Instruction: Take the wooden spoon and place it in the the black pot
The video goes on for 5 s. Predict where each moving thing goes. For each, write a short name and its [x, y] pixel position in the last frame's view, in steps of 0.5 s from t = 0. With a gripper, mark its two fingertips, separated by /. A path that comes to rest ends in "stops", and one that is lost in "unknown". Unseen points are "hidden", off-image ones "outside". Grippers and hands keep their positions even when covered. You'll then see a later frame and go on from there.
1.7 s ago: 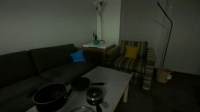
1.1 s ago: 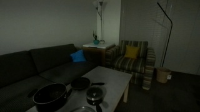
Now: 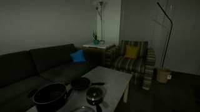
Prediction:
gripper: outside outside outside outside outside [3, 79]/outside [3, 78]/outside [8, 84]/outside [13, 89]/[3, 85] [14, 89]/[5, 84] [25, 90]/[18, 83]

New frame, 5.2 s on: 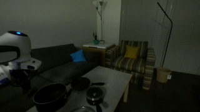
gripper: [27, 92]/[20, 84] [27, 93]/[21, 86] [24, 102]/[18, 93] outside/[18, 103] outside/[24, 107] outside/[27, 108] outside/[29, 109] outside/[29, 109] outside/[29, 110] outside outside

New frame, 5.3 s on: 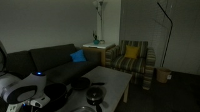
wooden spoon: hidden hidden hidden hidden hidden [49, 110] [46, 106] [41, 95] [38, 90] [37, 90] [39, 92]
large black pot: [50, 97] [50, 97] [51, 97] [52, 96] [54, 96] stops
gripper: outside outside outside outside outside outside [42, 111]/[42, 110] [38, 101]/[38, 99] [31, 93]/[31, 92] [33, 99]/[32, 98] [31, 102]/[30, 101]

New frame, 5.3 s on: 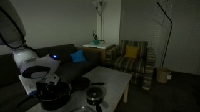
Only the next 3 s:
wooden spoon: [40, 93] [37, 94] [37, 96] [40, 94] [44, 96] stops
gripper: [34, 98]/[34, 96] [31, 98]/[30, 97] [30, 101]/[29, 99] [35, 97]/[34, 96] [39, 96]/[38, 91] [41, 99]/[39, 89] [37, 101]/[34, 91]

